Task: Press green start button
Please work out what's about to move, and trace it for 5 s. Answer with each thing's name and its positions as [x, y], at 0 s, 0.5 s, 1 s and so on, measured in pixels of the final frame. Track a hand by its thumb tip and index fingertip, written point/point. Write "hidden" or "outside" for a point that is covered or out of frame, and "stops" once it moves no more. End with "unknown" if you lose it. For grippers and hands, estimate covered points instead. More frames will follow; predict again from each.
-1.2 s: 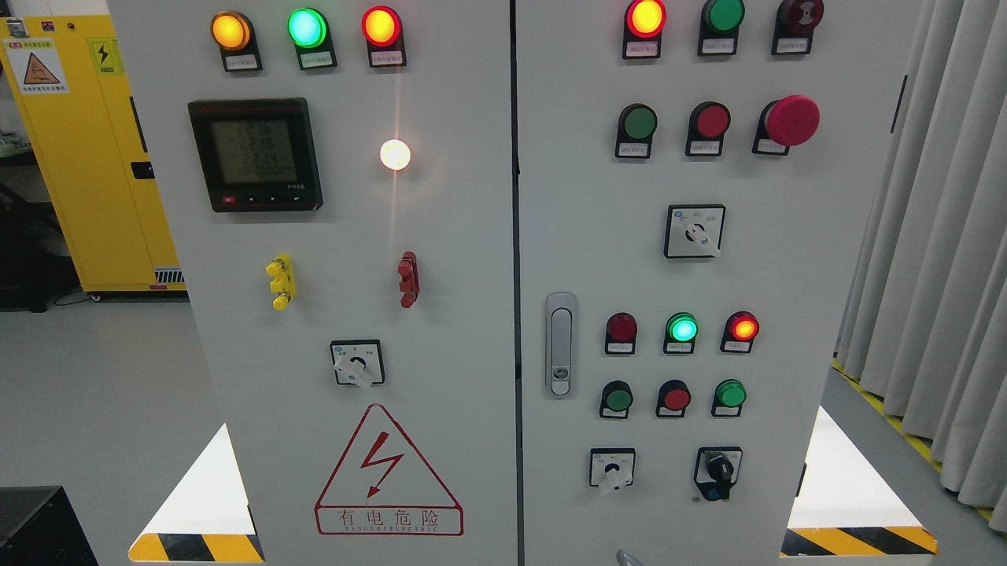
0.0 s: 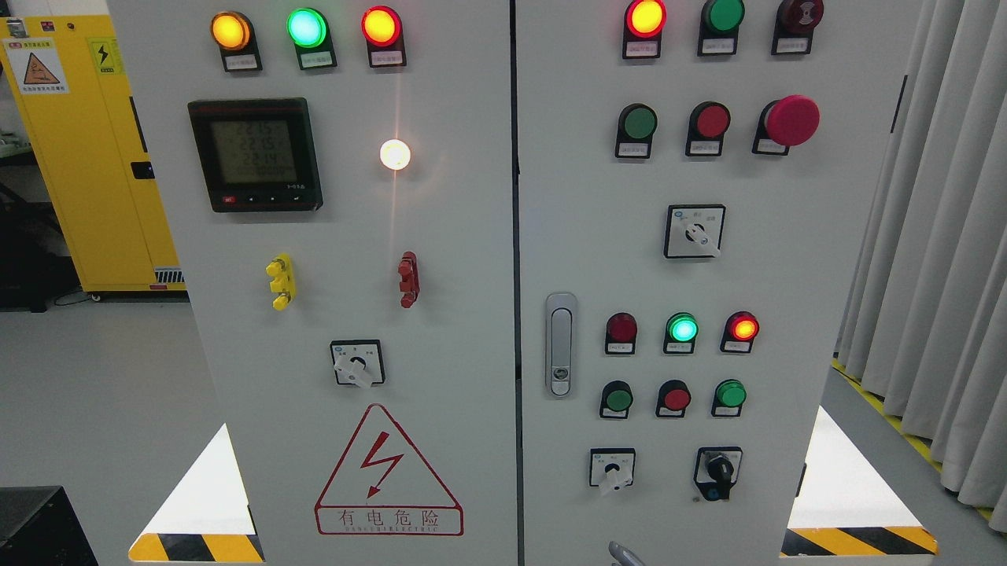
right robot hand: [604, 564]/[610, 544] [607, 564]/[618, 507] [613, 537]/[623, 462] [617, 504]/[624, 422] [618, 486]/[619, 408] [618, 480]/[617, 404] [615, 475]/[615, 401] [615, 473]/[614, 401] [615, 470]/[614, 401] [620, 470]/[618, 399] [625, 477]/[623, 405]

